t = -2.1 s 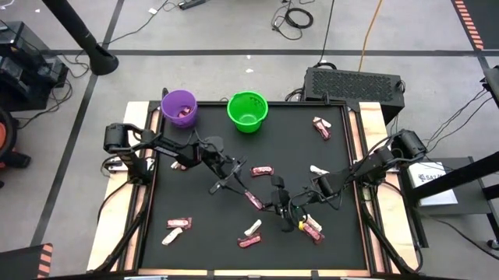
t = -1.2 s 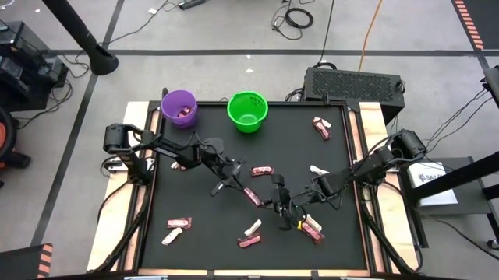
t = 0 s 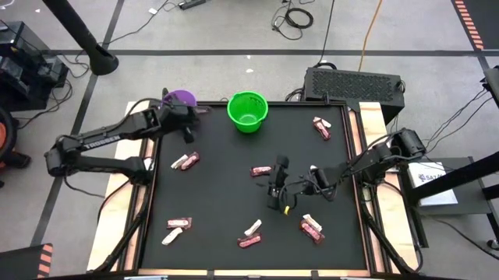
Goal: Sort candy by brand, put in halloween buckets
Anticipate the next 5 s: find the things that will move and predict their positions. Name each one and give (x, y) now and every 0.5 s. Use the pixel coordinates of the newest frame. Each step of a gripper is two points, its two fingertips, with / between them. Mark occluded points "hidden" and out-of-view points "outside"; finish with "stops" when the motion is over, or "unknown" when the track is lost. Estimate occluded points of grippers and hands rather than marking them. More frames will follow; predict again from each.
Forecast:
dark red candy bar: (196, 111) (185, 111) stops
left gripper: (195, 114)/(195, 110) (185, 112)/(186, 108) (182, 113)/(186, 107) (184, 116)/(189, 105) (180, 154)/(188, 146) (175, 193)/(187, 186) (171, 231)/(186, 227) (172, 231)/(182, 222) (174, 230)/(180, 219) stops

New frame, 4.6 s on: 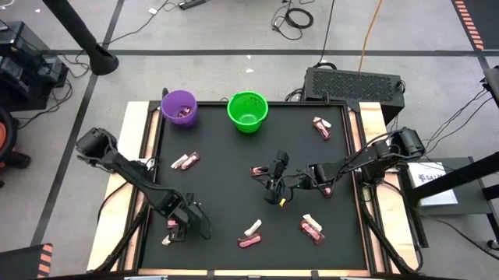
dark red candy bar: (179, 223) (179, 223) (180, 225) hidden hidden (183, 110) (183, 110) (182, 108) hidden (182, 107) (182, 107)
left gripper: (175, 229)/(179, 219) (176, 227)/(179, 221) (178, 228)/(180, 222) (184, 205)/(185, 199) (185, 147)/(187, 142) (184, 114)/(187, 110) (184, 114)/(190, 109) (188, 122)/(196, 113) (204, 144)/(209, 132) (220, 176)/(222, 166) (224, 183)/(225, 174)
right gripper: (253, 169)/(252, 177) (253, 169)/(252, 177) (253, 169)/(252, 177) (253, 169)/(252, 177) (253, 169)/(252, 177) (254, 168)/(253, 176) (269, 157)/(267, 167) (291, 140)/(289, 150) (306, 130)/(303, 139) (316, 127)/(311, 136) (323, 127)/(317, 134)

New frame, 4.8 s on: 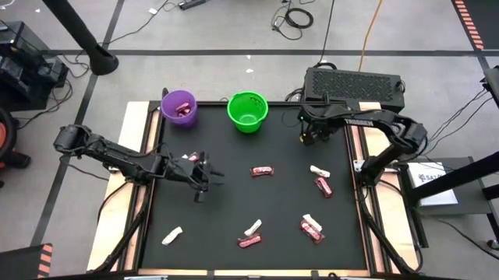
dark red candy bar: hidden hidden hidden (285, 150) (270, 166) (259, 185) (258, 185) (258, 185) (258, 185) (257, 185) (245, 171)
left gripper: (225, 184)/(225, 175) (224, 182)/(225, 173) (224, 183)/(226, 174) (227, 199)/(230, 191) (237, 202)/(239, 193) (244, 190)/(245, 180) (246, 188)/(247, 180) (248, 187)/(249, 179) (250, 186)/(250, 179) (252, 186)/(252, 181) (241, 173)/(241, 170)
right gripper: (323, 126)/(316, 135) (324, 128)/(318, 132) (319, 129)/(315, 133) (300, 141)/(297, 145) (273, 164)/(271, 169) (261, 183)/(260, 187) (260, 183)/(259, 187) (260, 183)/(259, 187) (260, 183)/(259, 187) (259, 181)/(258, 188) (258, 176)/(257, 186)

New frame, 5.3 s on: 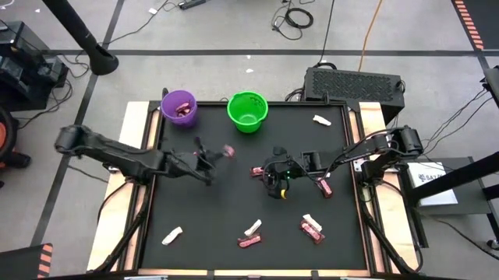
dark red candy bar: (228, 151) (188, 112) (185, 111) (182, 111) stops
dark red candy bar: (262, 171) (262, 171) (262, 171) (262, 171) (262, 171) (262, 171) (262, 171) (263, 171) (263, 172) (259, 163) (234, 139)
left gripper: (225, 155)/(224, 152) (189, 114)/(188, 110) (199, 130)/(199, 126) (209, 147)/(210, 141) (221, 161)/(222, 154) (240, 169)/(241, 160) (256, 176)/(257, 164) (259, 175)/(260, 166) (262, 175)/(263, 168) (257, 167)/(257, 163) (231, 146)/(229, 143)
right gripper: (258, 171)/(257, 181) (260, 170)/(259, 180) (260, 169)/(259, 179) (261, 168)/(259, 178) (261, 167)/(260, 177) (263, 165)/(262, 175) stops

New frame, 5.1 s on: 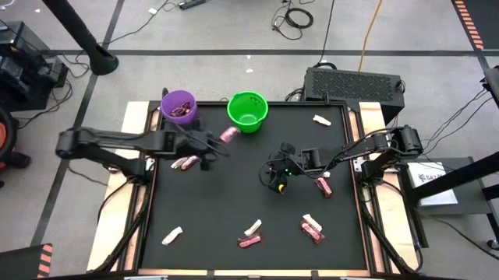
dark red candy bar: (228, 135) (195, 104) (184, 108) stops
dark red candy bar: (312, 231) (312, 231) (312, 231) (312, 231) (312, 231) (312, 231) (312, 231) (312, 231) (311, 232) (309, 234) (283, 216)
left gripper: (225, 142)/(224, 139) (196, 112)/(194, 108) (184, 110)/(186, 107) (183, 113)/(187, 106) (187, 123)/(192, 113) (211, 164)/(214, 155) (220, 191)/(222, 183) (220, 201)/(223, 192) (223, 202)/(226, 194) (225, 202)/(229, 194) (229, 200)/(232, 192)
right gripper: (265, 163)/(264, 173) (258, 159)/(256, 170) (257, 162)/(256, 173) (257, 162)/(256, 173) (260, 168)/(259, 178) (274, 194)/(275, 204) (298, 216)/(294, 225) (313, 226)/(305, 234) (313, 230)/(307, 236) (312, 233)/(307, 236) (287, 216)/(284, 220)

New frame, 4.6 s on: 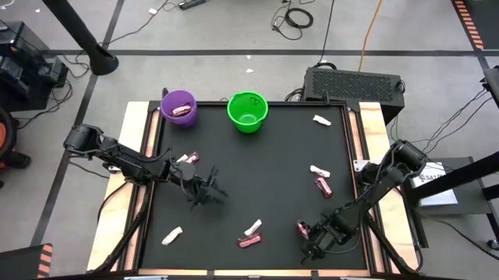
dark red candy bar: (306, 233) (277, 212) (254, 192) (252, 181) (253, 180) (251, 177) (213, 134) (184, 110) (181, 107) stops
left gripper: (225, 203)/(229, 196) (231, 200)/(233, 191) (237, 193)/(238, 184) (246, 180)/(247, 172) (249, 178)/(250, 172) (249, 173)/(249, 171) (215, 135)/(214, 132) (185, 112)/(187, 109) (181, 113)/(190, 108) (195, 136)/(203, 129) (213, 163)/(217, 156)
right gripper: (310, 231)/(305, 235) (281, 212)/(278, 216) (258, 195)/(257, 198) (257, 184)/(255, 187) (257, 184)/(256, 186) (259, 178)/(255, 184) (262, 173)/(257, 183) (264, 172)/(260, 183) (265, 173)/(260, 185) (277, 174)/(272, 185) (291, 174)/(287, 185)

